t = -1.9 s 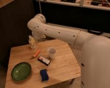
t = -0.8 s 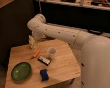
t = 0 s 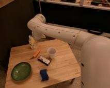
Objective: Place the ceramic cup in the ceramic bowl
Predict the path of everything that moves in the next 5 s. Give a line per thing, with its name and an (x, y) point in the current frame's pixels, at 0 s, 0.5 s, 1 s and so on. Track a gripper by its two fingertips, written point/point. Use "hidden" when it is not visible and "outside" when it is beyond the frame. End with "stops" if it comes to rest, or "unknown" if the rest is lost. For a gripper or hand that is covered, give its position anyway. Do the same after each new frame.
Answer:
robot's right gripper: (43, 38)/(32, 45) (43, 38)/(32, 45) (44, 38)/(33, 44) (54, 40)/(43, 44) (57, 45)/(46, 48) (59, 47)/(47, 49) (56, 49)/(49, 50) (56, 51)/(49, 51) (57, 51)/(51, 51) stops

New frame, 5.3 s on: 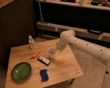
white cup: (52, 53) (52, 53) (52, 53) (52, 53) (51, 52) (50, 50) (47, 48) (36, 43) (29, 42) (23, 44) (19, 49)
robot's right gripper: (59, 52)/(52, 52) (58, 52)/(51, 52) (58, 51)/(51, 52) (57, 51)/(50, 52) (54, 52)/(49, 53) (52, 53)/(51, 53) (52, 47)/(51, 47) (43, 41)/(42, 41) (29, 42)/(28, 42) (27, 42)/(26, 43) (23, 46)/(22, 46)

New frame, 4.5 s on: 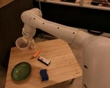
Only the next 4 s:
white cup: (23, 44) (19, 49) (16, 55) (15, 59) (16, 62) (18, 64) (19, 65) (20, 65) (21, 65)
robot's right gripper: (27, 42)/(26, 43) (23, 46)/(22, 46) (19, 52)/(19, 53) (19, 57)/(18, 57) (20, 59)/(19, 60) (21, 61)/(20, 62) (24, 59)/(19, 66) (25, 59)/(18, 68) (26, 58)/(18, 68)

